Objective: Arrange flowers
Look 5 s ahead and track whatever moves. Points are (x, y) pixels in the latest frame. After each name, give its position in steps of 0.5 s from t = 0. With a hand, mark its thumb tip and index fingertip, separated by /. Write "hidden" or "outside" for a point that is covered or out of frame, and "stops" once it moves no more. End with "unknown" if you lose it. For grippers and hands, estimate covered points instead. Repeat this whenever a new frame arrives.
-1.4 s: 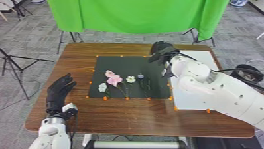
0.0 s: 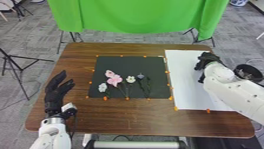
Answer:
left hand: (74, 84)/(65, 72) (74, 83)/(65, 72) (73, 82)/(66, 72) (73, 82)/(67, 73) (74, 82)/(68, 73) (75, 82)/(69, 73) (76, 81)/(70, 72) (75, 79)/(70, 71) (71, 76)/(64, 68) (71, 74)/(63, 65) (76, 74)/(68, 65)
right hand: (196, 69)/(199, 59) (181, 74)/(184, 66) (166, 79)/(169, 72) (154, 84)/(157, 77) (152, 85)/(156, 76) (150, 84)/(156, 73) (162, 68)/(165, 55) (210, 52)/(196, 40) (257, 57)/(219, 48) (251, 63)/(219, 53) (232, 56)/(214, 55)

